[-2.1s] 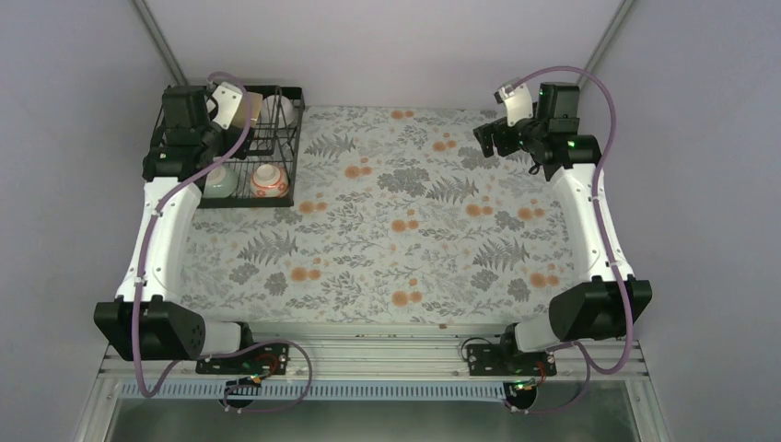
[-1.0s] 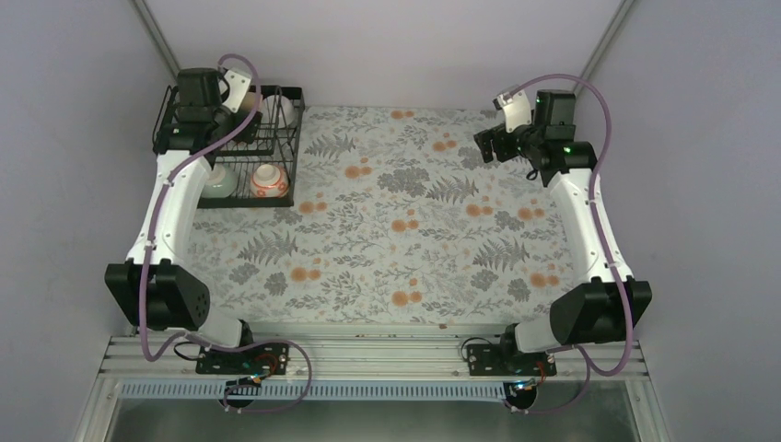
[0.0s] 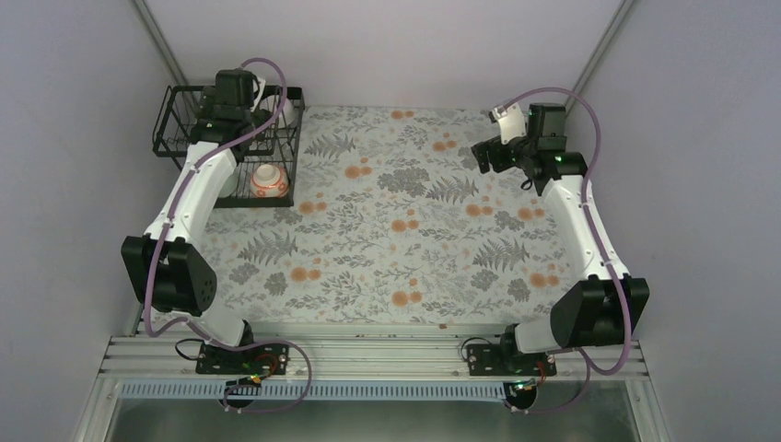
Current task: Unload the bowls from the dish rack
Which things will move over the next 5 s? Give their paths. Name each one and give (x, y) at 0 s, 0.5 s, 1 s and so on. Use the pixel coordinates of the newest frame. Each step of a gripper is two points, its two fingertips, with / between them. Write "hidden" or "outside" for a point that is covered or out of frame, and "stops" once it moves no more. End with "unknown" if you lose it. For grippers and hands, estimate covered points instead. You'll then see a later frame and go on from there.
cream bowl: hidden hidden hidden (259, 114) (262, 114) (255, 109) (254, 94) (291, 97) (357, 138) (408, 190) (432, 203)
robot's left gripper: (212, 99)/(254, 116) (222, 104)/(254, 117) (226, 105)/(249, 115) (222, 104)/(235, 109) (230, 108)/(233, 109) (225, 107)/(229, 108) (198, 88)/(202, 89) (244, 64)/(247, 66) (340, 119)/(342, 121) (397, 173)/(398, 175) (425, 194)/(426, 196)
robot's right gripper: (472, 149)/(508, 134) (472, 151)/(508, 136) (470, 159)/(505, 143) (469, 161)/(504, 145) (469, 163)/(503, 147) (468, 165)/(502, 149) (467, 165)/(501, 149) (480, 159)/(519, 144) (514, 149)/(561, 139) (517, 159)/(564, 148) (515, 170)/(562, 159)

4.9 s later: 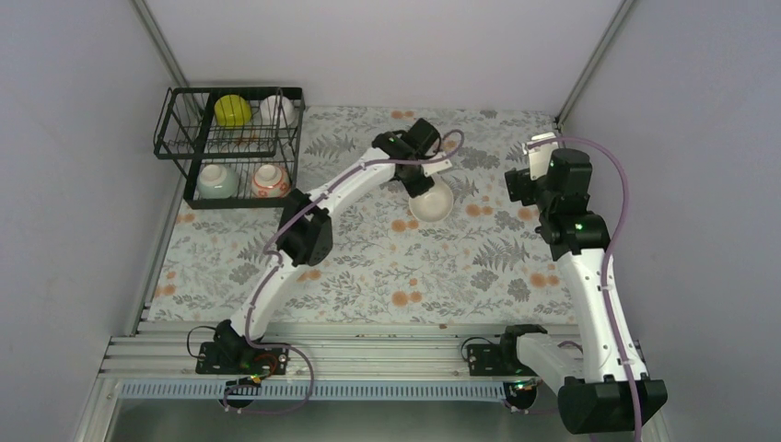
cream bowl: (431, 200) (438, 216) (449, 219) stops
robot's left gripper: (424, 186)/(425, 188) (431, 201)/(432, 203) (441, 197)/(448, 219) (433, 161)/(444, 188) (345, 127)/(363, 151) (316, 176)/(330, 197) (274, 81)/(299, 101) (264, 82)/(287, 96) (261, 103)/(277, 110) (265, 107)/(280, 114) (272, 112)/(275, 113)
robot's right gripper: (515, 170)/(561, 159) (517, 170)/(564, 159) (519, 173)/(567, 162) (519, 175)/(567, 165) (503, 168)/(548, 155) (475, 162)/(513, 147) (463, 164)/(498, 147) stops

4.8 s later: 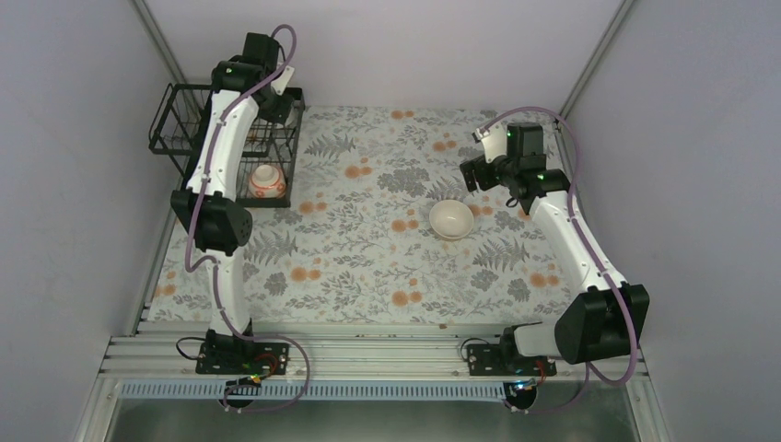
yellow-green bowl: hidden hidden hidden (362, 132) (380, 154) (380, 159) (379, 159) (379, 159) (379, 159) hidden hidden
white bowl: (281, 111) (284, 115) (330, 137) (383, 165) (387, 194) (383, 200) stops
black wire dish rack: (231, 145) (231, 146) (275, 153) (326, 162) (330, 169) stops
orange-patterned bowl: (266, 181) (263, 185) (281, 194) (301, 204) (293, 209) (287, 207) stops
robot's left gripper: (273, 112)/(276, 113) (272, 115)/(275, 116) (297, 134)/(299, 136) (318, 162)/(319, 165) (296, 175)/(296, 178) (280, 160)/(280, 177) (272, 106)/(273, 135) (260, 73)/(291, 116) (283, 79)/(316, 113) (299, 87)/(330, 122) (297, 96)/(329, 128)
robot's right gripper: (460, 168)/(496, 152) (460, 168)/(496, 152) (460, 169)/(496, 153) (460, 166)/(495, 149) (459, 165)/(494, 147) (455, 166)/(489, 147) (454, 167)/(488, 148) (416, 187)/(441, 160) (386, 176)/(407, 150) (372, 178)/(391, 150) (362, 169)/(379, 140)

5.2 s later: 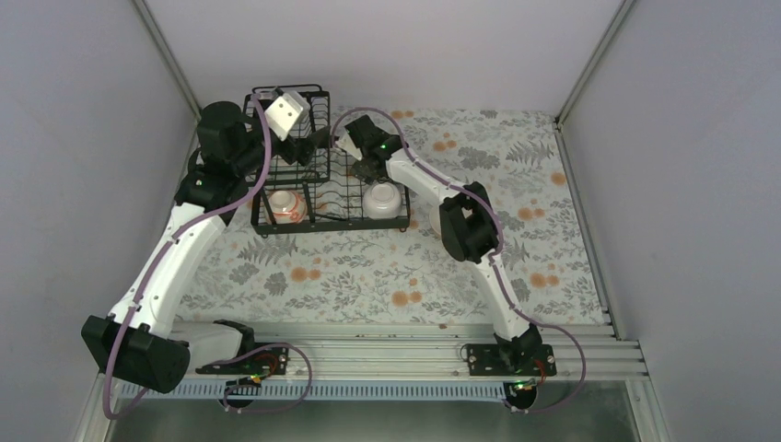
yellow-green bowl: hidden hidden hidden (386, 155) (388, 150) (389, 149) (388, 150) (393, 148) (407, 132) hidden (464, 178)
robot's right gripper: (364, 170)/(381, 140) (362, 170)/(377, 141) (366, 167)/(379, 138) (367, 165)/(378, 136) (382, 152)/(392, 122) (385, 145)/(393, 125) (391, 146)/(395, 133) (394, 135)/(395, 130) (405, 118)/(405, 118) (448, 111)/(449, 110) (492, 146)/(493, 146)

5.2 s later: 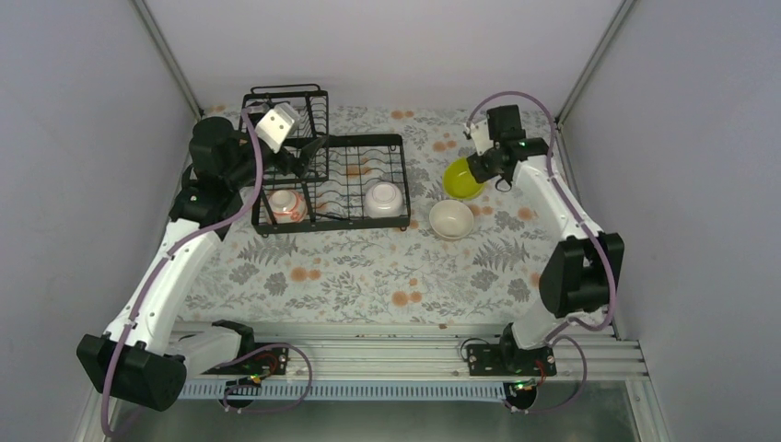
yellow-green bowl: (464, 178) (452, 211) (447, 214) (451, 212) stops
robot's right gripper: (481, 164)/(482, 163) (465, 207)/(465, 206) (459, 201)/(460, 201) (470, 198)/(470, 198) (467, 199)/(468, 199) (464, 206)/(468, 204) (464, 197)/(482, 189) (405, 188)/(422, 172) (381, 199)/(396, 179) (389, 214)/(402, 192) (381, 190)/(394, 168)

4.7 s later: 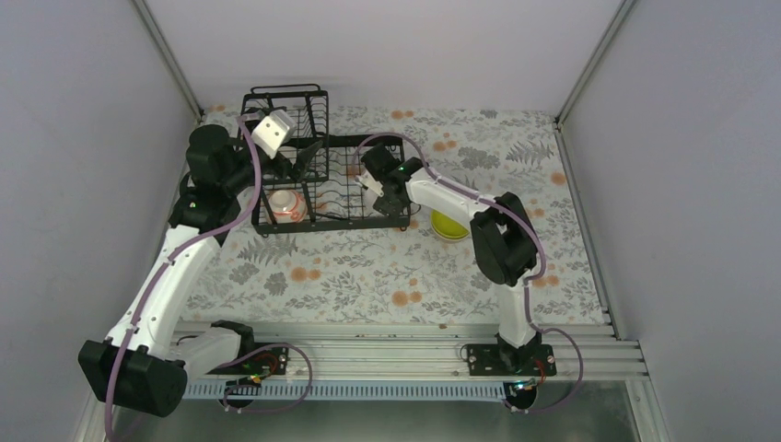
white bowl: (383, 198) hidden hidden hidden (386, 156) stops
robot's right gripper: (389, 209)/(402, 187) (376, 177)/(390, 155) (379, 170)/(394, 147) (372, 170)/(387, 145) (366, 176)/(381, 150) (371, 173)/(385, 148) (379, 169)/(389, 147) (384, 171)/(392, 151) (389, 157)/(396, 137) (392, 145)/(399, 129) (396, 140)/(398, 134)

